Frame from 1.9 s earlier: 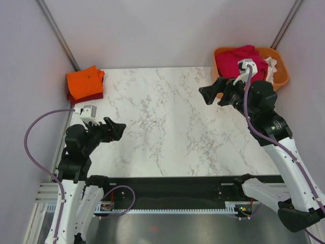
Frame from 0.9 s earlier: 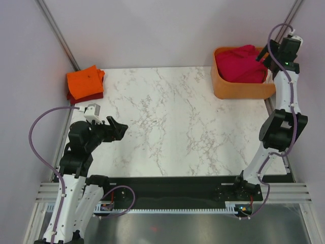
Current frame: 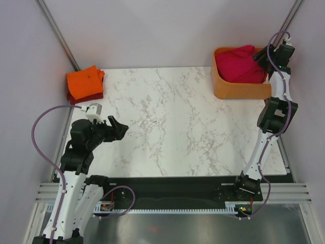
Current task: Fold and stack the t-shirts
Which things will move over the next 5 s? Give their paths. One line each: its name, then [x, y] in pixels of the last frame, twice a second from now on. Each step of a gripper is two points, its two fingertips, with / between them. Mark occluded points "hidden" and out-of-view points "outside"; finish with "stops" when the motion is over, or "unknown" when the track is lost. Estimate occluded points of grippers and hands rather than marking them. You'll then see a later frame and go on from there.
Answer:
crimson t-shirt: [241, 64] [241, 63] [249, 70] [248, 70] [248, 70] [248, 70] [249, 69] [251, 64] [222, 62] [181, 149] [170, 180]
robot's left gripper: [114, 127]/[127, 126] [114, 127]/[127, 126] [115, 127]/[128, 127] [115, 127]/[128, 127] [116, 127]/[129, 127] [116, 127]/[129, 127] [116, 127]/[129, 127] [116, 127]/[129, 127] [115, 127]/[128, 127] [116, 128]/[128, 127] [135, 142]/[145, 143]
robot's right gripper: [253, 56]/[259, 62] [260, 62]/[260, 62] [266, 61]/[279, 72] [258, 70]/[270, 80] [258, 79]/[268, 86] [264, 83]/[264, 83] [262, 84]/[263, 84] [258, 66]/[258, 66] outside [217, 89]/[230, 97] [184, 149]/[200, 148]

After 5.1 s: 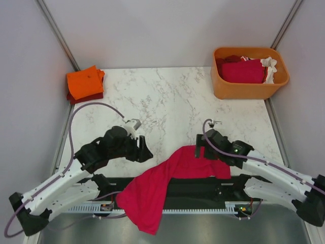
crimson t-shirt: [170, 180] [170, 180] [170, 180] [170, 180] [170, 180] [171, 180] [174, 175] [181, 166] [183, 161] [182, 161] [185, 156]
robot's left gripper: [143, 152]/[153, 155] [146, 158]/[157, 160] [138, 158]/[151, 159] [136, 163]/[148, 164] [137, 165]/[148, 166] [137, 165]/[148, 166] [140, 167]/[151, 168] [155, 183]/[167, 190] [172, 198]/[185, 209] [178, 206]/[180, 208] [156, 150]/[166, 152]
robot's right gripper: [195, 152]/[212, 153] [214, 147]/[227, 155] [213, 160]/[224, 168] [217, 157]/[222, 160] [215, 161]/[220, 164] [217, 161]/[217, 161] [217, 122]/[217, 122] [232, 105]/[232, 105] [232, 110]/[232, 110] stops

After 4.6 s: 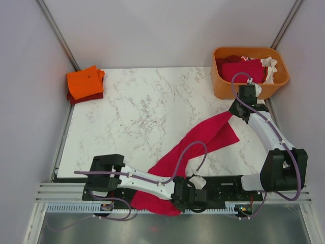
crimson t-shirt: [182, 161] [186, 154] [189, 148] [191, 145] [191, 144] [187, 142] [178, 140] [178, 140] [178, 140] [178, 140] [176, 135]
robot's left gripper: [179, 204]/[179, 204] [134, 137]/[152, 138] [146, 151]/[163, 155] [169, 160]/[184, 167] [168, 165]/[168, 165] [129, 139]/[131, 139] [121, 155]/[137, 155] [144, 155]/[158, 158] [148, 157]/[158, 160] [149, 157]/[149, 157] [147, 131]/[147, 131]
robot's right gripper: [233, 111]/[233, 111] [232, 110]/[232, 110] [230, 112]/[230, 112] [230, 113]/[230, 113] [230, 113]/[230, 113] [241, 113]/[241, 113] [240, 112]/[240, 112] [239, 113]/[239, 113] [238, 113]/[238, 113] [238, 113]/[238, 113] [236, 105]/[236, 105]

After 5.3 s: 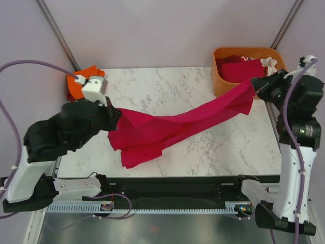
crimson t-shirt: [173, 125] [166, 133] [187, 137] [175, 132] [170, 128] stops
robot's left gripper: [121, 111]/[121, 111] [57, 100]/[57, 100] [88, 92]/[88, 92] [127, 60]/[142, 62] [117, 73]/[132, 72] [110, 114]/[126, 111] [78, 126]/[98, 119] [73, 134]/[93, 127] [73, 134]/[93, 127] [73, 135]/[92, 128] [98, 144]/[113, 140]
robot's right gripper: [253, 79]/[253, 79] [299, 95]/[299, 95] [293, 89]/[293, 89] [228, 86]/[237, 92] [229, 76]/[244, 85] [171, 124]/[185, 121] [128, 177]/[138, 166] [122, 180]/[131, 170] [126, 175]/[126, 175] [116, 174]/[120, 168] [153, 142]/[169, 136]

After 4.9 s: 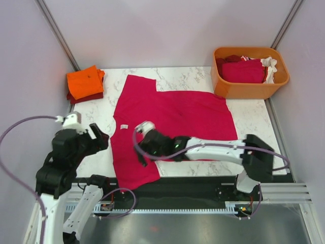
robot's left gripper: [92, 140]/[108, 135] [115, 161]/[128, 156] [126, 147]/[139, 143] [129, 160]/[143, 157] [131, 159]/[145, 156] [131, 158]/[145, 155] [131, 157]/[145, 154] [131, 170]/[144, 168] [134, 186]/[150, 188] [130, 183]/[146, 186] [139, 185]/[139, 185]
robot's right gripper: [140, 158]/[154, 148] [213, 113]/[230, 119] [220, 125]/[237, 132] [231, 140]/[241, 153] [234, 150]/[238, 156] [233, 153]/[238, 161] [234, 155]/[234, 155] [233, 137]/[233, 137] [233, 127]/[233, 127] stops

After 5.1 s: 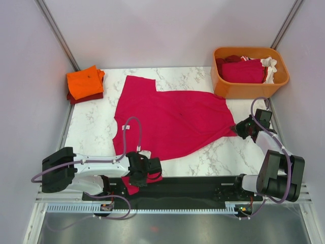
crimson t-shirt: [166, 126] [167, 128] [166, 130] [163, 134] [164, 135] [167, 132] [167, 130] [167, 128] stops
robot's left gripper: [139, 185]/[139, 185] [138, 174]/[138, 174] [130, 169]/[130, 169] [127, 171]/[127, 171] [132, 164]/[132, 164] [132, 141]/[132, 141] [128, 128]/[128, 128] [125, 123]/[125, 123] [120, 117]/[122, 118] [112, 122]/[127, 120] [116, 158]/[129, 150]
robot's right gripper: [231, 128]/[231, 128] [230, 135]/[230, 135] [233, 142]/[233, 142] [237, 132]/[237, 132] [236, 125]/[236, 125] [232, 124]/[232, 124] [226, 119]/[226, 119] [224, 118]/[224, 118] [222, 116]/[225, 118] [225, 105]/[239, 114] [213, 129]/[224, 140]

